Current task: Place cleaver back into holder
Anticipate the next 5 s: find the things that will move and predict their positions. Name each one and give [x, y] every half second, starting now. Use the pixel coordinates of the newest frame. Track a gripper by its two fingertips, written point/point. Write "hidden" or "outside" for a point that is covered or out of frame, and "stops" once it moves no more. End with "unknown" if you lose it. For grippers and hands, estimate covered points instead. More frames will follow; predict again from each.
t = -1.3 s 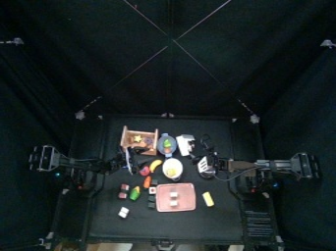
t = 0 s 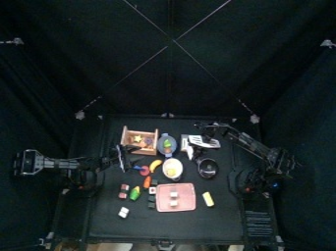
toy cleaver: [191, 153] [190, 149] [187, 148] [187, 148] [187, 147] [186, 147] [185, 146] [184, 145] [184, 143] [185, 141] [185, 140]
robot's right gripper: [193, 154]/[196, 155] [192, 150]/[195, 151] [187, 149]/[190, 149] [188, 149]/[191, 149] [188, 149]/[191, 149] [187, 149]/[190, 149] [187, 149]/[190, 149] [185, 147]/[188, 147] [182, 145]/[187, 145] [181, 143]/[188, 144] [179, 140]/[187, 141]

